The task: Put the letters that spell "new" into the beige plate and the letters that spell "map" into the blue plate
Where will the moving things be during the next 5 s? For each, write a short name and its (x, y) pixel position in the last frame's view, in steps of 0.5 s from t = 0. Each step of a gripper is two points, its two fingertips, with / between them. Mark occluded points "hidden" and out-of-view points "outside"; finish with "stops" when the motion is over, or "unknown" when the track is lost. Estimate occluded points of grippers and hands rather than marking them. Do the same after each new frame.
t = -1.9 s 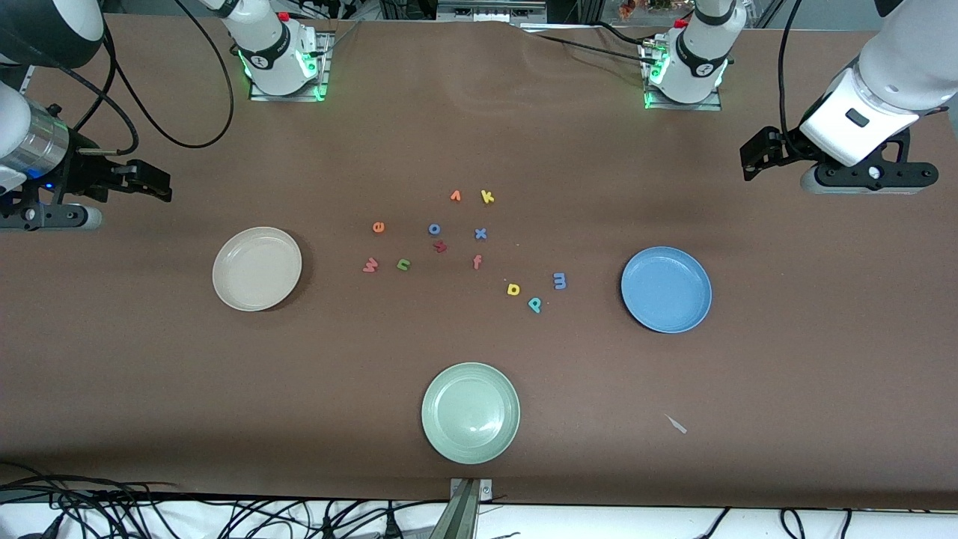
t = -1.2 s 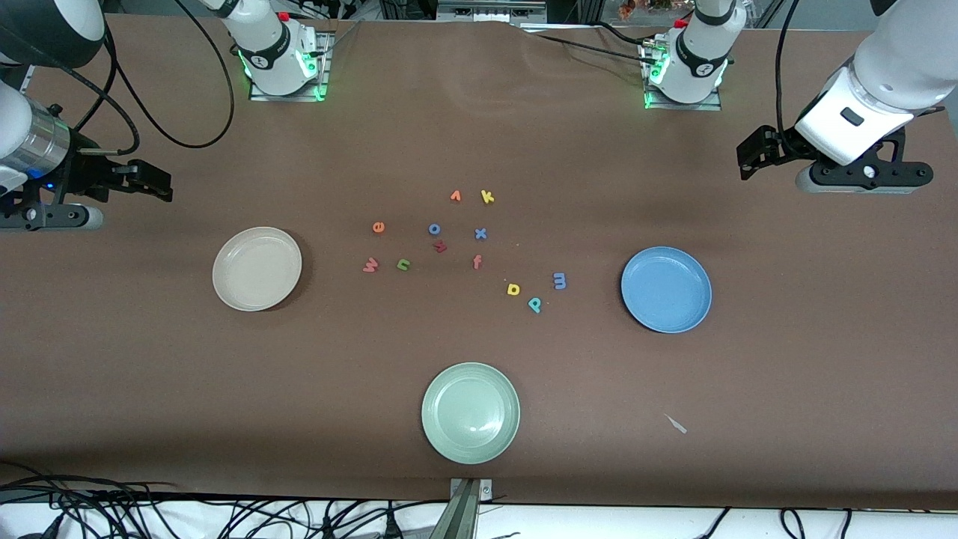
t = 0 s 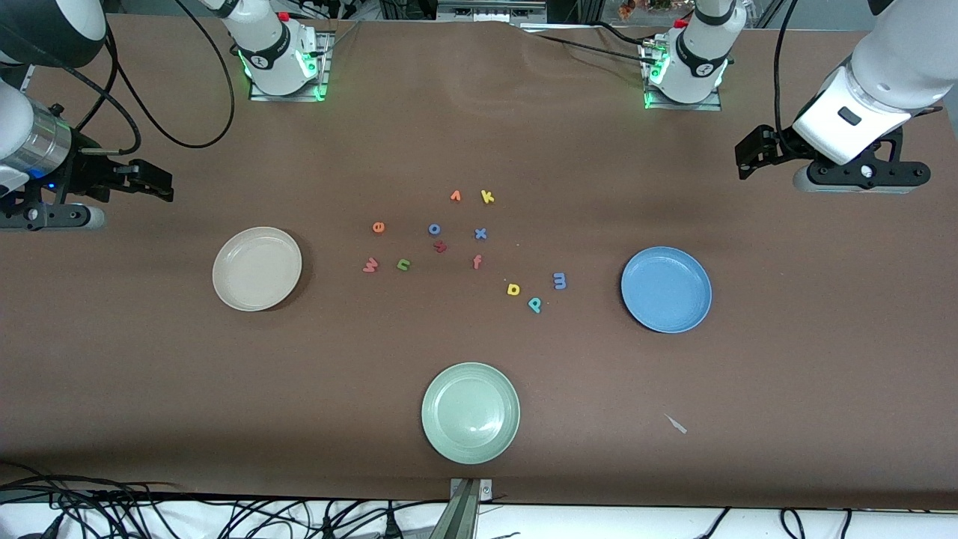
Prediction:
robot's left gripper: (741, 175)/(802, 176) (729, 180)/(788, 182) (654, 227)/(704, 234) (585, 266)/(631, 267) (546, 276)/(588, 274) (550, 286)/(588, 289) (541, 288)/(577, 293) (539, 283)/(573, 288) (551, 278)/(566, 280) (571, 276)/(583, 277) (641, 278)/(654, 281)
robot's right gripper: (112, 197)/(170, 196) (112, 197)/(170, 196) (112, 197)/(170, 196) (113, 197)/(171, 197) (148, 204)/(204, 199) (211, 223)/(263, 216) (270, 238)/(317, 240) (311, 242)/(351, 249) (343, 250)/(379, 259) (353, 256)/(387, 266) (358, 261)/(382, 269)

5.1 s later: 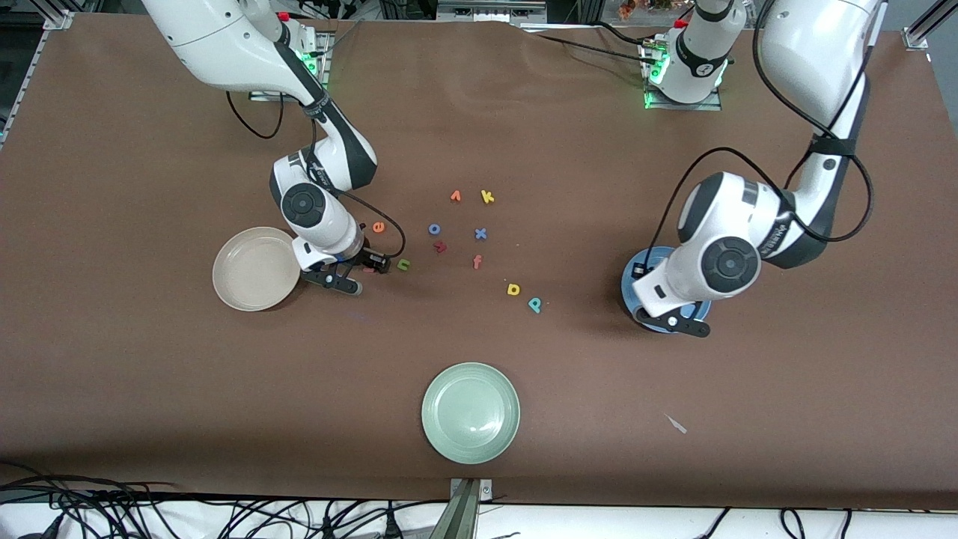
red letter w: (368, 265) hidden hidden hidden hidden hidden (262, 262) stops
robot's left gripper: (649, 279)/(661, 282) (665, 280)/(677, 284) (664, 287)/(682, 293) (647, 288)/(688, 301) (616, 294)/(659, 306) (568, 290)/(610, 293) (527, 294)/(564, 278) (500, 294)/(530, 272) (504, 291)/(521, 279) stops
robot's right gripper: (358, 262)/(381, 269) (367, 268)/(377, 271) (350, 267)/(361, 270) (280, 258)/(291, 259) (251, 259)/(273, 261) (287, 247)/(328, 254) (328, 231)/(366, 241) (347, 218)/(383, 226) (362, 214)/(397, 220) (366, 216)/(396, 221) (368, 221)/(392, 225)

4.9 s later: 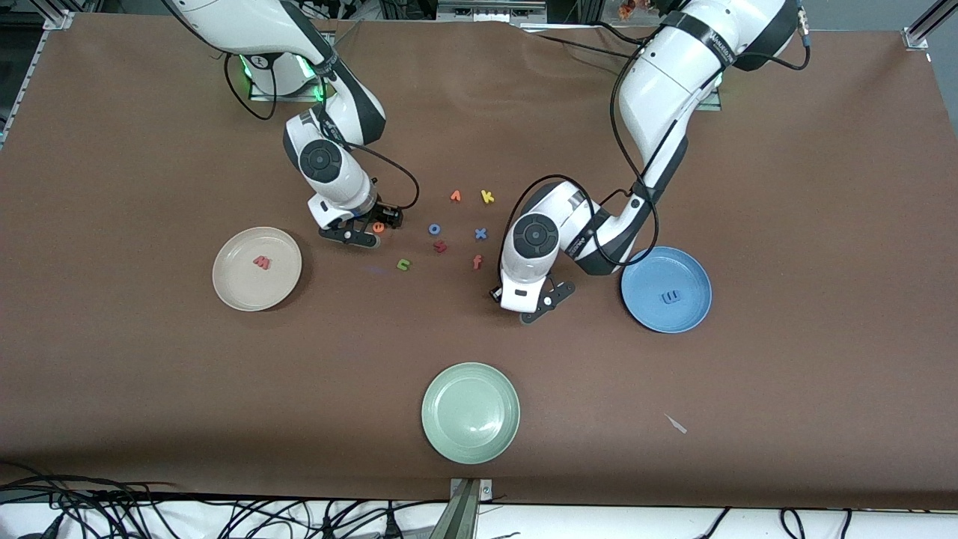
orange letter e: (379, 228) (379, 228) (379, 228) hidden hidden hidden (284, 274) hidden hidden (284, 274) (284, 274)
robot's left gripper: (508, 292)/(519, 285) (528, 291)/(539, 285) (585, 297)/(598, 294) (640, 295)/(654, 295) (643, 285)/(659, 286) (633, 285)/(674, 287) (626, 286)/(668, 290) (603, 287)/(647, 292) (554, 298)/(595, 305) (522, 297)/(560, 290) (524, 307)/(551, 297)
robot's right gripper: (369, 219)/(394, 224) (367, 222)/(389, 227) (371, 224)/(386, 227) (374, 227)/(384, 229) (354, 231)/(365, 233) (289, 251)/(301, 252) (267, 266)/(283, 265) (288, 266)/(329, 265) (359, 258)/(396, 264) (386, 255)/(420, 266) (392, 259)/(418, 267)

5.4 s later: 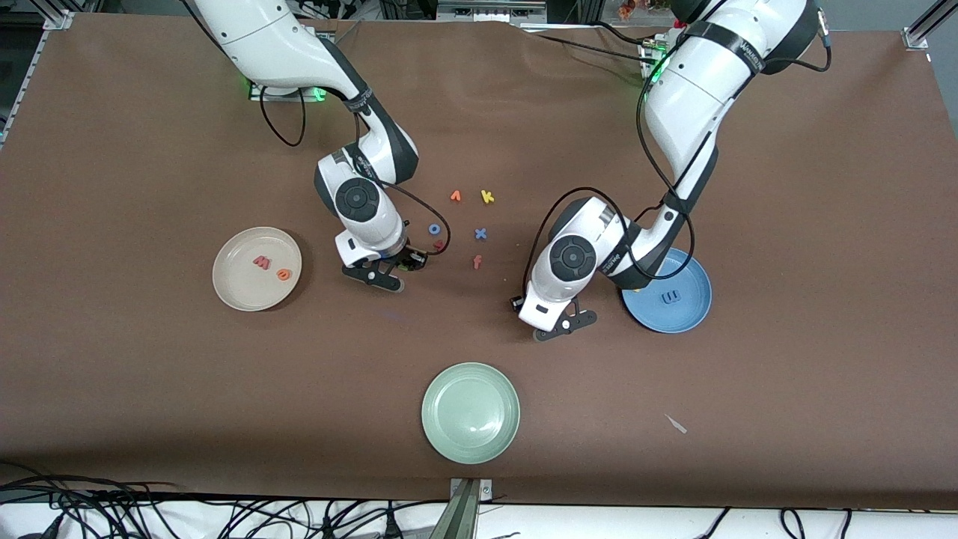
green letter n: (403, 265) hidden hidden hidden hidden (269, 274) stops
robot's left gripper: (525, 306)/(546, 298) (527, 302)/(538, 299) (563, 296)/(575, 293) (648, 290)/(661, 291) (642, 275)/(660, 278) (646, 273)/(689, 279) (684, 246)/(738, 254) (785, 199)/(847, 206) (774, 173)/(833, 179) stops
robot's right gripper: (399, 262)/(412, 266) (399, 263)/(410, 266) (326, 279)/(338, 279) (268, 275)/(280, 275) (249, 266)/(277, 265) (245, 260)/(290, 257) (257, 244)/(305, 237) (226, 225)/(278, 217) (161, 198)/(216, 194) (150, 182)/(206, 179) (133, 183)/(188, 183)

